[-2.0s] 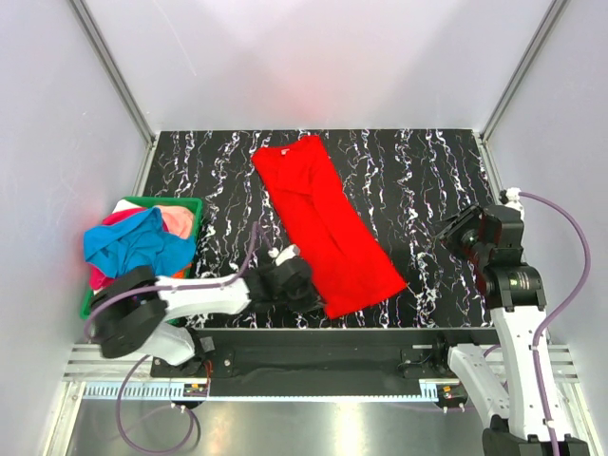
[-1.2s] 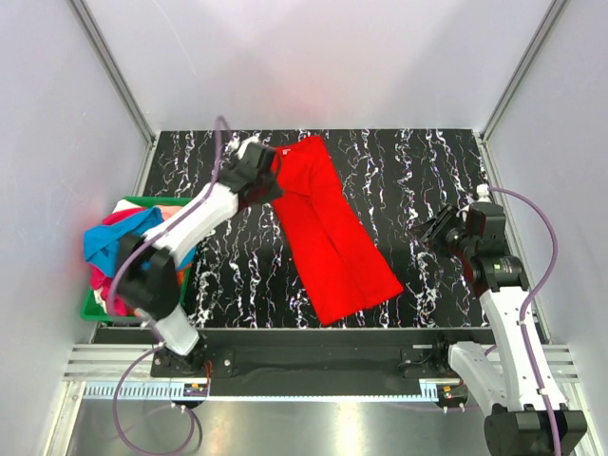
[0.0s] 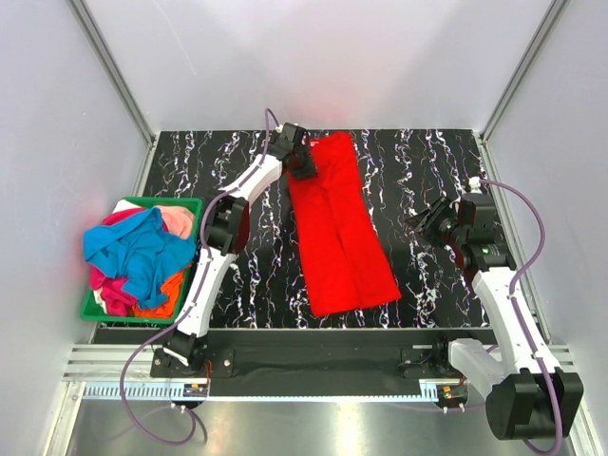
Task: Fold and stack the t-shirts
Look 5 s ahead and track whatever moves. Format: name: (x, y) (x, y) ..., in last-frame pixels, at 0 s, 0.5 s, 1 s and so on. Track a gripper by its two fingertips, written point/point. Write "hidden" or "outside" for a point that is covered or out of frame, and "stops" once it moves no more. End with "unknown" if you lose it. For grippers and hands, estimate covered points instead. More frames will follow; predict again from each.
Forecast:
red t-shirt: (337, 228) (337, 228) (337, 228) (331, 229) (325, 230) (322, 231) (322, 231) (322, 231) (324, 232) (323, 221) (322, 205)
robot's left gripper: (312, 176)/(317, 174) (286, 190)/(297, 186) (296, 291)/(309, 290) (309, 306)/(317, 305) (292, 307)/(292, 307) (270, 308)/(281, 307) (275, 314)/(281, 313) (281, 313)/(281, 313) (286, 315)/(286, 315) (293, 272)/(293, 272) (292, 212)/(292, 212)
robot's right gripper: (406, 221)/(412, 226) (405, 240)/(411, 245) (400, 257)/(407, 262) (397, 261)/(405, 266) (375, 283)/(383, 288) (368, 302)/(377, 306) (364, 305)/(372, 310) (363, 308)/(367, 311) (367, 307)/(367, 307) (357, 267)/(357, 267) (346, 221)/(346, 221)

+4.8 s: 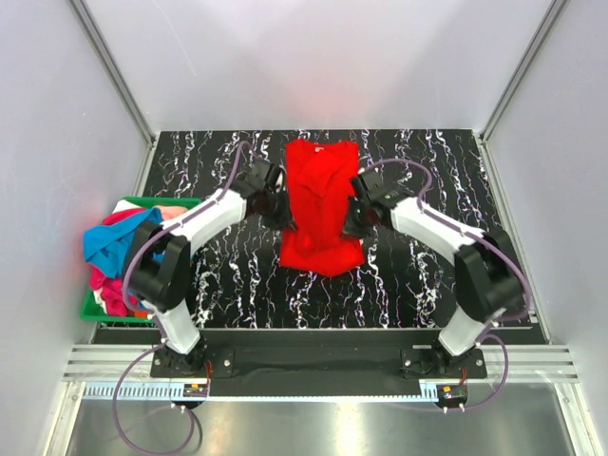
red t-shirt: (322, 209) (321, 198) (320, 193) (320, 186) (320, 184) (320, 184) (320, 184) (322, 203) (322, 211) stops
robot's left gripper: (296, 229)/(296, 229) (286, 202)/(286, 202) (286, 189)/(286, 189) (278, 176)/(285, 173) (267, 203)/(279, 198) (271, 228)/(283, 224) (279, 231)/(279, 231) (277, 250)/(277, 250) (270, 263)/(277, 262) (283, 220)/(291, 218) (281, 211)/(289, 210)
robot's right gripper: (343, 237)/(343, 237) (352, 204)/(352, 204) (352, 195)/(352, 195) (353, 182)/(356, 183) (360, 205)/(366, 208) (355, 225)/(362, 228) (355, 234)/(355, 234) (364, 252)/(364, 252) (365, 266)/(369, 268) (354, 220)/(356, 221) (359, 214)/(360, 215)

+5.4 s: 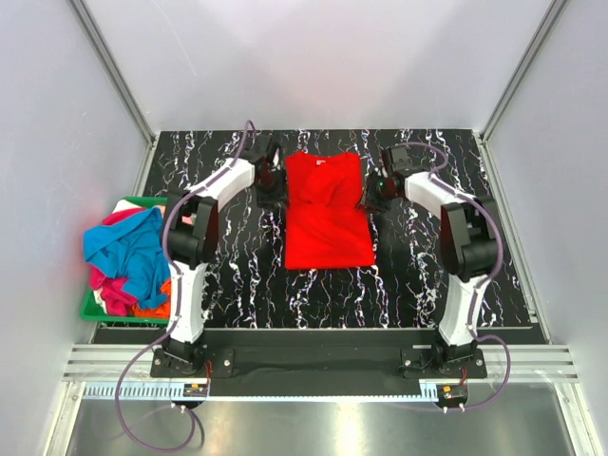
robot's left gripper: (275, 208)/(288, 206) (272, 260)/(287, 257) (279, 276)/(291, 273) (285, 271)/(293, 269) (288, 270)/(288, 270) (290, 274)/(290, 274) (293, 240)/(293, 240) (290, 175)/(290, 175) (281, 183)/(288, 180) (288, 209)/(298, 207) (283, 223)/(289, 222)
robot's right gripper: (357, 208)/(364, 211) (368, 247)/(381, 254) (368, 262)/(378, 268) (368, 263)/(372, 266) (374, 265)/(374, 265) (387, 259)/(387, 259) (389, 246)/(389, 246) (378, 184)/(378, 184) (369, 173)/(376, 176) (370, 209)/(374, 211) (360, 227)/(363, 229)

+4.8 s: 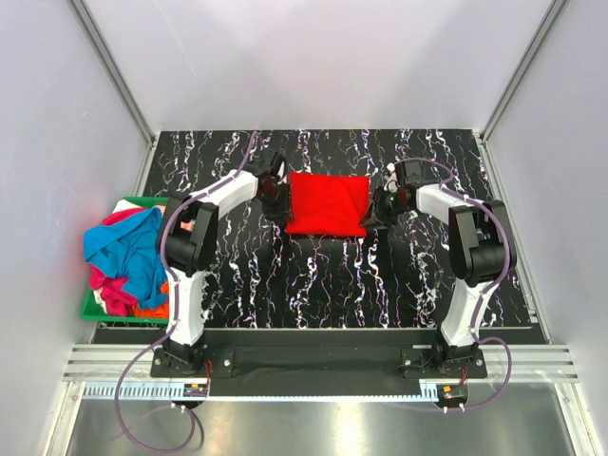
robot's left gripper: (286, 222)/(293, 221) (279, 204)/(287, 203) (284, 206)/(292, 206) (282, 215)/(290, 214) stops
robot's right gripper: (361, 225)/(365, 227) (364, 215)/(368, 217) (359, 211)/(363, 214) (358, 215)/(362, 218) (357, 214)/(361, 216) (356, 213)/(359, 215) (357, 216)/(357, 216) (362, 214)/(362, 214) (365, 216)/(365, 216) (363, 218)/(367, 221) (350, 219)/(353, 221)

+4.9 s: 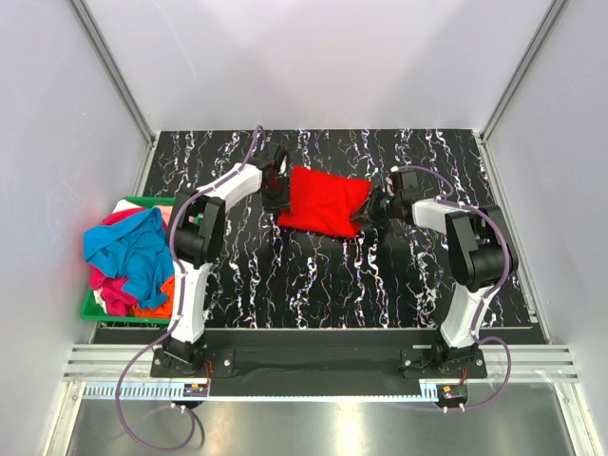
red t-shirt: (325, 202) (325, 202) (325, 202) (325, 202) (325, 202) (325, 202) (325, 202) (321, 204) (322, 207) (320, 213) (319, 215)
robot's left gripper: (280, 214)/(288, 213) (280, 214)/(288, 213) (280, 214)/(288, 213) (280, 214)/(288, 213) (279, 214)/(287, 213) (279, 213)/(286, 213) (277, 214)/(286, 213) (276, 220)/(285, 218) (278, 222)/(287, 221) (277, 229)/(288, 227) (276, 221)/(288, 219)
robot's right gripper: (351, 219)/(354, 221) (352, 220)/(354, 222) (351, 220)/(356, 223) (352, 221)/(353, 222) (357, 221)/(357, 221) (361, 224)/(361, 224) (362, 223)/(363, 224) (355, 221)/(360, 224) (355, 231)/(355, 231) (361, 236)/(361, 236) (362, 225)/(364, 226)

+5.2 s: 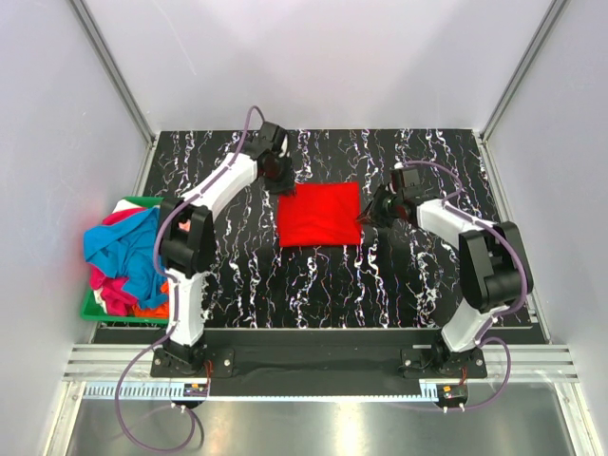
red t-shirt: (319, 215) (317, 211) (319, 211) (320, 212) (328, 208) (351, 196) (395, 179) (421, 167) (437, 157) stops
robot's left gripper: (289, 195)/(294, 195) (277, 187)/(282, 186) (277, 190)/(286, 188) (285, 246)/(292, 245) (278, 240)/(287, 238) (276, 222)/(287, 221) (276, 231)/(287, 230) (277, 232)/(288, 232) (279, 234)/(290, 234) (281, 233)/(293, 233) (266, 200)/(288, 204)
robot's right gripper: (358, 220)/(360, 221) (356, 227)/(359, 229) (355, 196)/(365, 201) (354, 202)/(364, 206) (355, 200)/(355, 200) (388, 180)/(388, 180) (434, 169)/(434, 169) (456, 155)/(456, 155) (470, 139)/(470, 139) (462, 128)/(489, 132) (419, 141)/(447, 153)

